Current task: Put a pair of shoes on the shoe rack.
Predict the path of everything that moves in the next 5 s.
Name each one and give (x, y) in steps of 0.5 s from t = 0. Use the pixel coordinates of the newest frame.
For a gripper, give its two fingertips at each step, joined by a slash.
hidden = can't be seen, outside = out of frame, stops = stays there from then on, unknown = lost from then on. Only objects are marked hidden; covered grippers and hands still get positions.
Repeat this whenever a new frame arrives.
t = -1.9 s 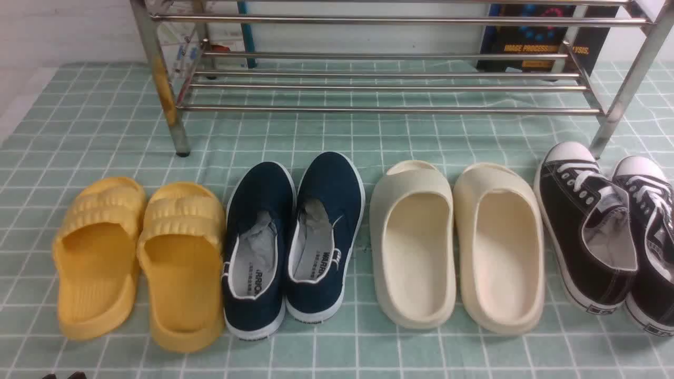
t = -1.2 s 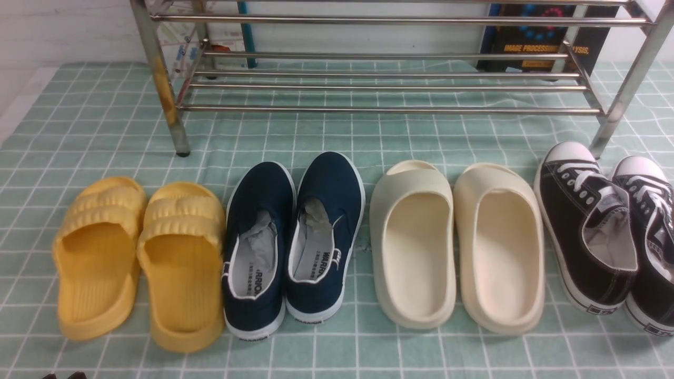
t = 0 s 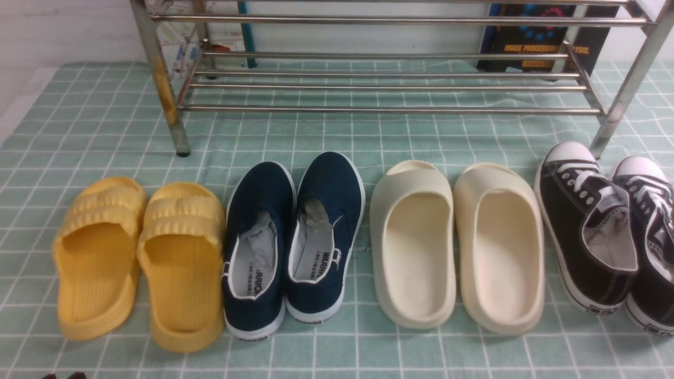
black lace-up sneaker: (586, 226) (586, 226) (586, 226) (582, 219) (564, 183) (547, 148) (525, 116) (499, 90) (483, 76) stops
robot's right gripper: outside outside outside (561, 246)/(601, 239) (564, 251)/(566, 251) (567, 187)/(569, 187) (489, 127)/(491, 126) (462, 97)/(464, 97) (462, 94)/(466, 93) (453, 67)/(492, 61) (600, 151)/(652, 139)

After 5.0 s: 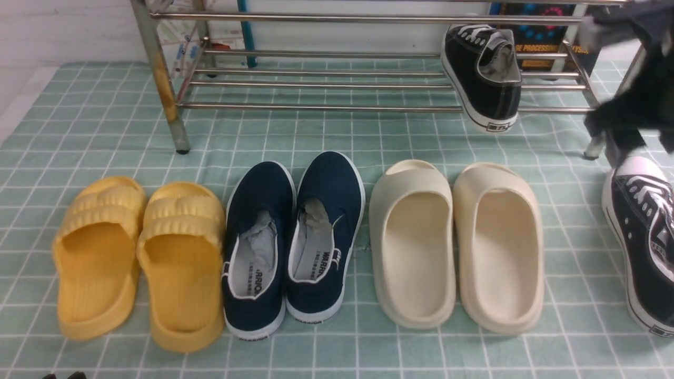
black lace-up sneaker: (648, 243) (648, 243) (639, 214) (600, 133) (566, 97) (557, 88) (555, 82) stops
robot's right gripper: (600, 151)/(652, 139) (624, 261)/(654, 263) (639, 263)/(643, 262) (587, 162)/(590, 161) (542, 109)/(545, 109) (539, 94)/(541, 94) (523, 90)/(552, 86) (559, 64)/(580, 63) outside outside outside

